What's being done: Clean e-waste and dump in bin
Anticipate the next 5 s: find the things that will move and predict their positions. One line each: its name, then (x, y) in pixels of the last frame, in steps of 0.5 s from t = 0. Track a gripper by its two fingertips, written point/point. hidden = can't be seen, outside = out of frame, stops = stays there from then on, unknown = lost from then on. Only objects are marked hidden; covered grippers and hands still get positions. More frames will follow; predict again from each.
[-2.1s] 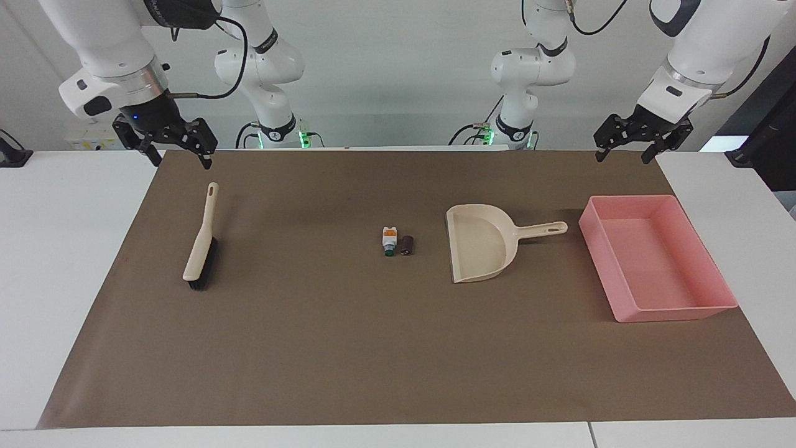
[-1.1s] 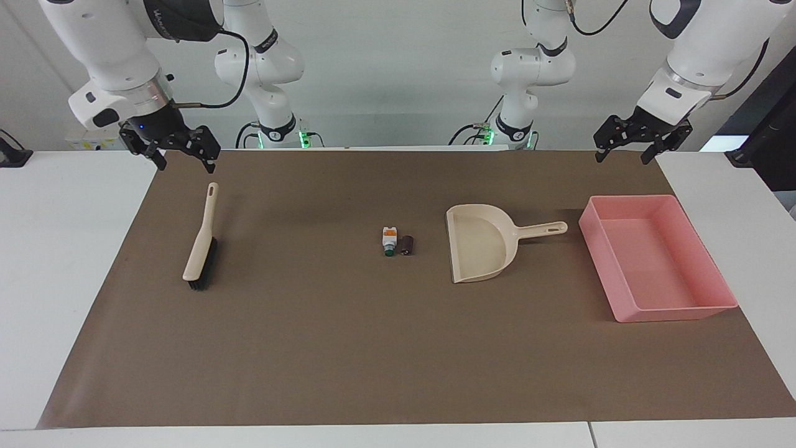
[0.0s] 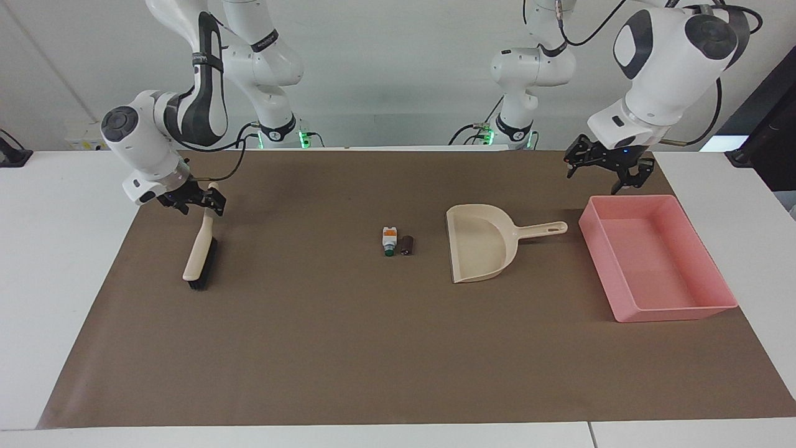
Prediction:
beige hand brush with black bristles: (201, 245) (201, 245) (200, 245) (214, 242) (274, 233) (329, 218) (352, 216) (354, 217) (359, 219) (385, 223) (418, 220)
beige dustpan: (486, 240) (486, 240) (486, 240) (486, 240) (486, 240) (486, 240) (486, 241) (482, 238) (472, 234) (457, 234) (453, 235)
white, orange and green push-button switch: (389, 240) (389, 240) (389, 240) (389, 240) (389, 240) (389, 240) (389, 240) (389, 240) (389, 240) (403, 239) (438, 236)
dark cylindrical capacitor: (407, 245) (407, 245) (407, 245) (407, 245) (407, 245) (407, 245) (407, 245) (407, 245) (407, 245) (418, 248) (448, 254)
robot's left gripper: (574, 174)/(616, 189) (552, 198)/(582, 223) (534, 210)/(552, 237) (528, 219)/(541, 245) (525, 224)/(535, 251) (526, 222)/(536, 249) (524, 225)/(531, 246) (527, 229)/(530, 239) (514, 223)/(516, 233) (497, 226)/(499, 236) (494, 228)/(495, 238)
robot's right gripper: (187, 213)/(220, 214) (195, 212)/(223, 213) (207, 213)/(216, 214) (213, 209)/(222, 209) (280, 197)/(290, 198) (334, 183)/(343, 184) (356, 181)/(364, 182) (356, 183)/(365, 184) (357, 185)/(365, 187) (381, 192)/(390, 192) (423, 183)/(431, 181)

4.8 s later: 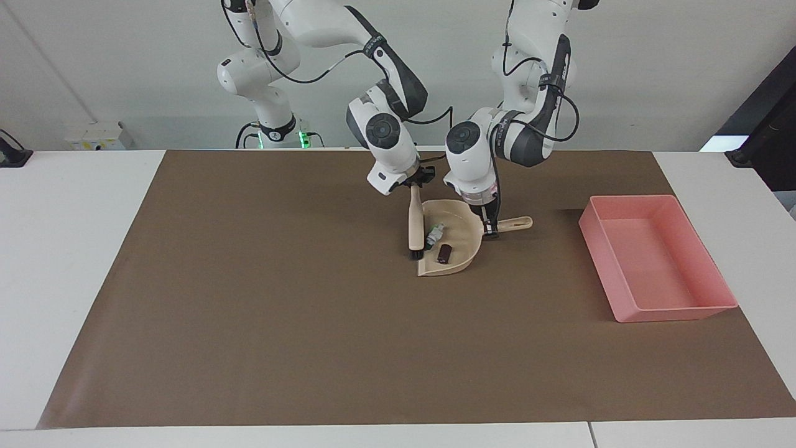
beige hand brush with black bristles: (415, 220) (423, 220) (406, 205) (325, 205) (223, 220) (197, 234) stops
beige dustpan: (454, 235) (452, 235) (452, 232) (481, 225) (558, 214) (642, 222) (699, 232) (720, 239) (734, 234) (739, 234) (725, 228)
white, orange and green push-button switch: (434, 235) (445, 238) (449, 236) (480, 231) (566, 225) (647, 232) (710, 236) (727, 236) (651, 258) (627, 265) (627, 265)
dark cylindrical capacitor: (444, 254) (456, 255) (461, 254) (491, 251) (573, 243) (660, 250) (728, 254) (737, 254) hidden hidden hidden
robot's left gripper: (494, 228)/(495, 237) (493, 228)/(494, 238) (485, 226)/(487, 236) (519, 228)/(520, 238) (603, 216)/(607, 227) (680, 215)/(689, 225) (754, 213)/(765, 223) (785, 210)/(795, 221) outside outside outside
robot's right gripper: (411, 187)/(419, 186) (428, 183)/(437, 181) (411, 168)/(420, 168) (335, 164)/(345, 165) (231, 180)/(241, 180) (198, 198)/(208, 198) (198, 204)/(207, 203) (200, 204)/(209, 203) (199, 205)/(208, 204) (194, 205)/(211, 204) (145, 212)/(184, 211)

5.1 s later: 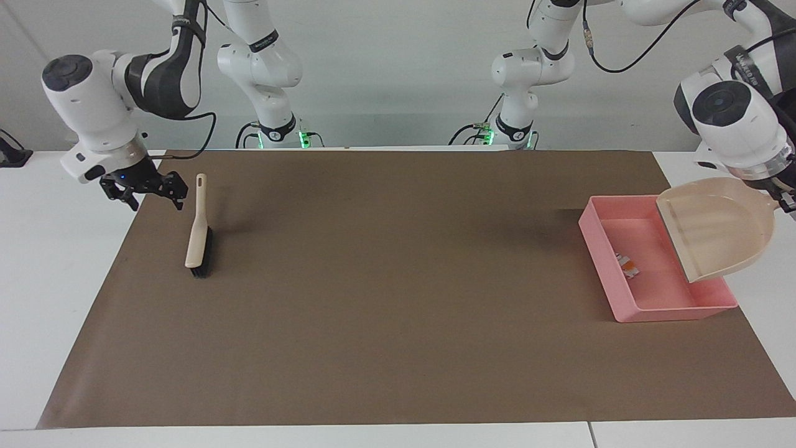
beige dustpan: (720, 227) (646, 227) (558, 234) (504, 244) (483, 259) stops
robot's left gripper: (792, 193)/outside (709, 206)/(716, 218) (603, 224)/(606, 235) (537, 232)/(539, 243) (527, 253)/(528, 264) (533, 241)/(540, 266) (568, 219)/(590, 249) (590, 221)/(625, 243) (581, 224)/(618, 233) (600, 169)/(639, 179) (624, 156)/(666, 162)
robot's right gripper: (137, 208)/(178, 208) (142, 166)/(188, 172) (150, 170)/(196, 177) (175, 164)/(221, 168) (171, 164)/(216, 169) (176, 155)/(222, 158) stops

